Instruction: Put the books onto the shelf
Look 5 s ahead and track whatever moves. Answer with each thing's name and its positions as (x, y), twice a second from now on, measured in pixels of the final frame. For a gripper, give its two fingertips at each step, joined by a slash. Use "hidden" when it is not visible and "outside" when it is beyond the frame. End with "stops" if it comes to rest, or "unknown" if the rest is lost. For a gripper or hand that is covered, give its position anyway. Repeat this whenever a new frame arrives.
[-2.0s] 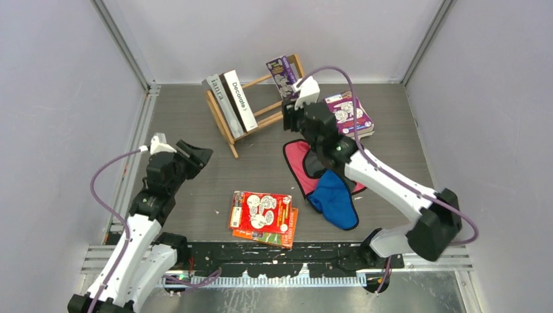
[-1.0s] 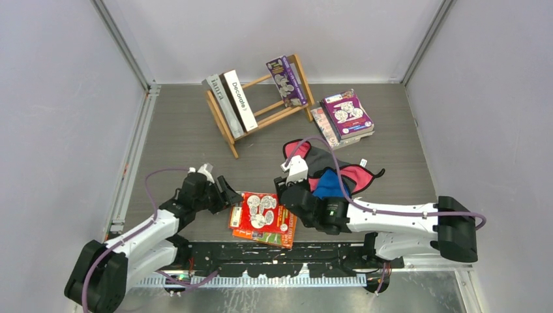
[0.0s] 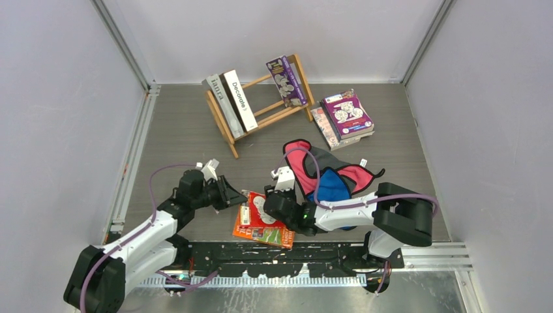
red paperback book: (266, 212) (265, 208) (262, 187) (262, 186) (262, 184) (262, 180) (265, 159) (268, 139) (273, 99) (272, 78) (275, 77)
robot's left gripper: (244, 200)/(246, 199) (242, 196)/(243, 194) (237, 178)/(239, 177) (239, 175)/(241, 173) (239, 176)/(242, 174) (235, 172)/(238, 170) (216, 160)/(220, 155) (207, 162)/(212, 157) (215, 167)/(220, 163) (215, 163)/(220, 159) (217, 162)/(222, 158)
robot's right gripper: (268, 196)/(281, 193) (268, 194)/(282, 191) (273, 191)/(288, 183) (266, 208)/(277, 195) (267, 199)/(273, 191) (265, 194)/(267, 190) (271, 182)/(274, 179) (281, 164)/(285, 161) (289, 115)/(293, 113) (276, 86)/(280, 84) (282, 83)/(285, 82)

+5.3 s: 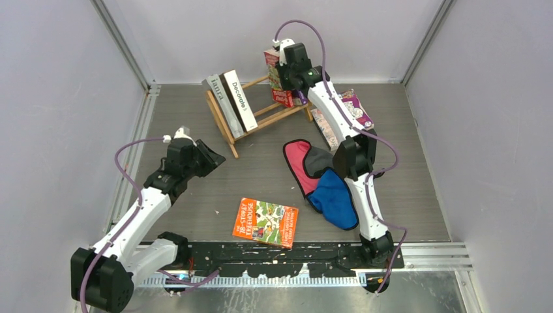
robot's left gripper: (218, 162)/(223, 158) (219, 162)/(223, 158) (220, 163)/(224, 159) (221, 164)/(225, 160) (221, 164)/(225, 160) (221, 164)/(225, 160) (221, 164)/(225, 160) (221, 164)/(225, 160) (227, 174)/(232, 170) (236, 205)/(242, 203) (234, 213)/(240, 211)
robot's right gripper: (282, 84)/(286, 83) (285, 87)/(289, 85) (287, 86)/(292, 84) (286, 89)/(292, 87) (287, 89)/(291, 87) (289, 89)/(293, 88) (286, 89)/(296, 85) (282, 85)/(293, 81) (277, 102)/(291, 96) (275, 152)/(289, 146) (281, 184)/(294, 181)

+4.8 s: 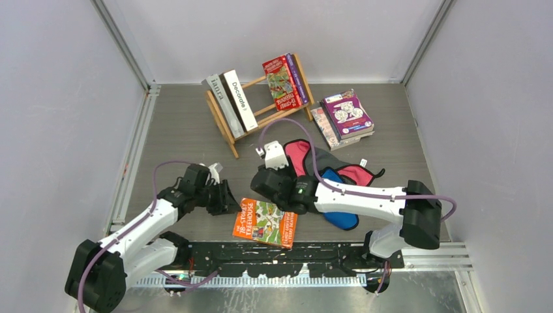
orange paperback book: (265, 222) (267, 222) (268, 222) (268, 222) (269, 220) (271, 217) (271, 216) (269, 217) (264, 219) (261, 220) (263, 210)
robot's left gripper: (234, 211)/(240, 209) (238, 215)/(244, 213) (241, 215)/(247, 213) (242, 215)/(248, 213) (242, 215)/(248, 213) (244, 214)/(250, 212) (244, 213)/(250, 210) (246, 205)/(252, 203) (246, 200)/(253, 197) (232, 192)/(241, 187) (226, 196)/(235, 190)
robot's right gripper: (274, 176)/(287, 171) (288, 197)/(302, 196) (292, 210)/(307, 211) (287, 217)/(300, 220) (287, 215)/(300, 218) (288, 211)/(300, 213) (285, 210)/(297, 210) (279, 220)/(288, 219) (274, 224)/(281, 223) (276, 219)/(281, 218) (278, 210)/(284, 209)

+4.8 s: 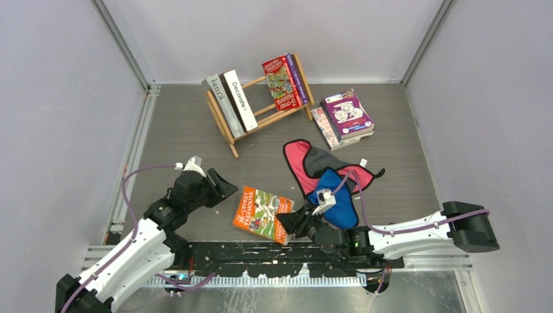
orange paperback book: (264, 214) (263, 201) (260, 190) (256, 191) (252, 192) (246, 194) (239, 197) (237, 190) (237, 188) (241, 182) (242, 181)
robot's left gripper: (227, 194)/(236, 188) (228, 200)/(236, 193) (231, 207)/(240, 197) (230, 206)/(238, 191) (230, 190)/(231, 187) (225, 184)/(226, 181) (218, 187)/(221, 183) (218, 178)/(221, 175) (220, 173)/(225, 170) (225, 170)/(229, 168) (224, 169)/(229, 167)
robot's right gripper: (277, 214)/(283, 214) (277, 202)/(283, 202) (273, 193)/(279, 193) (268, 194)/(274, 195) (263, 196)/(267, 198) (265, 196)/(271, 197) (264, 195)/(281, 194) (257, 196)/(278, 186) (255, 189)/(275, 179) (234, 205)/(252, 191) (229, 217)/(245, 202)

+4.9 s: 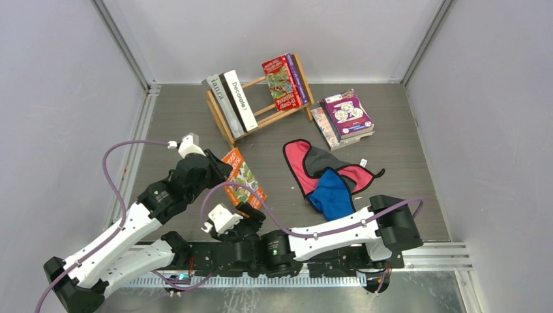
orange paperback book: (242, 181) (243, 183) (241, 182) (240, 179) (254, 168) (262, 131) (270, 94) (272, 78) (269, 76) (271, 83) (271, 83)
robot's left gripper: (225, 169)/(230, 166) (225, 171)/(229, 169) (225, 170)/(229, 167) (223, 168)/(228, 165) (200, 154)/(209, 148) (192, 151)/(203, 144) (198, 143)/(212, 137) (202, 125)/(211, 119) (206, 126)/(214, 120) stops
robot's right gripper: (230, 217)/(245, 202) (233, 206)/(248, 192) (238, 196)/(243, 192) (239, 197)/(245, 192) (258, 182)/(264, 177) (269, 143)/(277, 140) (276, 90)/(283, 88) (274, 85)/(280, 83) (273, 83)/(279, 81) (275, 90)/(280, 88) (275, 90)/(280, 88)

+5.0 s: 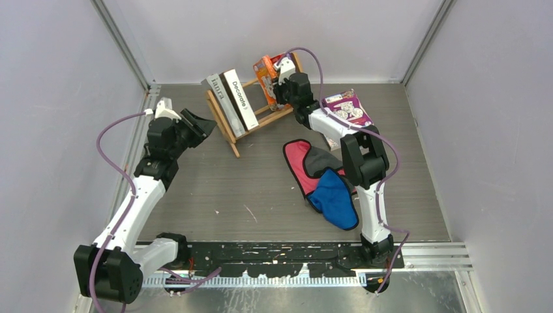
robot's left gripper: (206, 128)/(214, 122) (207, 128)/(214, 122) (206, 128)/(213, 122) (206, 129)/(213, 123) (205, 133)/(212, 127) (219, 137)/(230, 132) (236, 141)/(248, 138) stops
robot's right gripper: (275, 90)/(280, 88) (276, 92)/(287, 87) (279, 89)/(290, 84) (280, 84)/(292, 78) (294, 81)/(313, 78) (348, 102)/(368, 112) (369, 116)/(384, 131) (368, 115)/(381, 129) (361, 114)/(375, 127) (360, 116)/(369, 125) (360, 114)/(369, 121)

